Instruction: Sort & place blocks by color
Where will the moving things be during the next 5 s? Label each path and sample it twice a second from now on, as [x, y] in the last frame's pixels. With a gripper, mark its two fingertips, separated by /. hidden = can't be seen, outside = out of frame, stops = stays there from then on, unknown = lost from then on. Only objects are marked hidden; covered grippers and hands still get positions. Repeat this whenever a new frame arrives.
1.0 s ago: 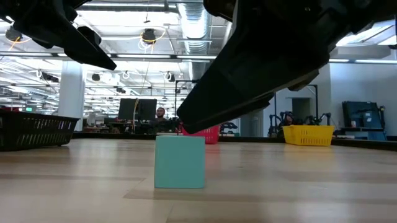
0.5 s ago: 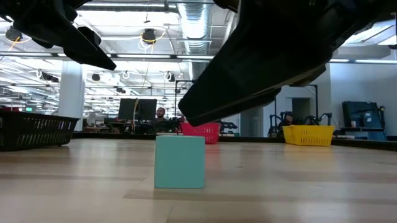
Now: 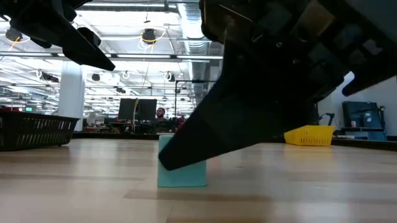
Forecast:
teal block: [182, 161] [175, 159] [203, 64] [210, 95] hidden hidden hidden hidden hidden hidden hidden
robot's left gripper: [114, 68]/[93, 54] [114, 68]/[93, 54] [142, 39]/[128, 19] [157, 57]/[155, 53] [161, 67]/[162, 65] [160, 69]/[161, 67] [153, 59]/[154, 55] [134, 65]/[136, 58] [121, 66]/[122, 64] [115, 61]/[115, 61] [111, 62]/[111, 62]
robot's right gripper: [165, 164]/[179, 162] [168, 171]/[175, 166] [200, 72]/[197, 73] [204, 97]/[208, 97] [202, 120]/[205, 120] [203, 111]/[212, 114] [237, 80]/[241, 86] [259, 68]/[261, 79] [278, 73]/[277, 85] [292, 64]/[288, 75] [304, 76]/[304, 77]

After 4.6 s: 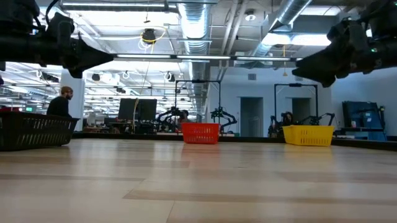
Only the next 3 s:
robot's right gripper: [294, 64]/[291, 73] [307, 72]/[306, 72] stops

